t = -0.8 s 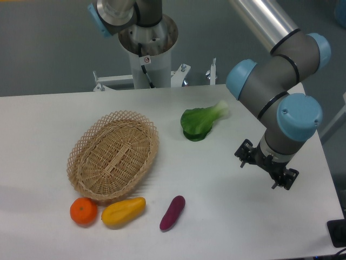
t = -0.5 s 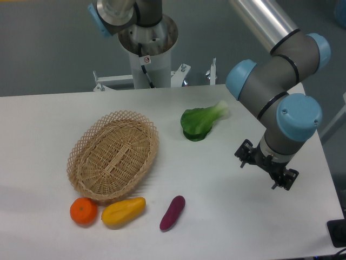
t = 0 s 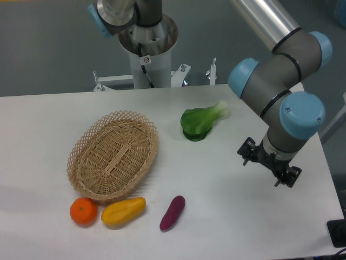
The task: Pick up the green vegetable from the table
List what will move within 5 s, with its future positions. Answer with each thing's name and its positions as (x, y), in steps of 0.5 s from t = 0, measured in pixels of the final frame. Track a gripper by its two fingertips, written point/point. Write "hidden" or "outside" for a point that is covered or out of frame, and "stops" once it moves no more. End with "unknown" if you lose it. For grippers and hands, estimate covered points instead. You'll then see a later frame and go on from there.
green bok choy: (202, 121) (202, 121) (202, 121) (202, 121) (202, 121) (202, 121) (202, 121) (202, 121) (208, 125) (223, 130) (236, 154)
gripper: (275, 183)/(247, 165) (262, 161)/(235, 143) (243, 143)/(222, 123) (227, 131)/(209, 109) (229, 119)/(213, 98) (227, 121)/(211, 101) (221, 121)/(206, 101) (219, 120)/(208, 106) (221, 117)/(218, 113) (236, 120)/(233, 116) (250, 137)/(245, 132)

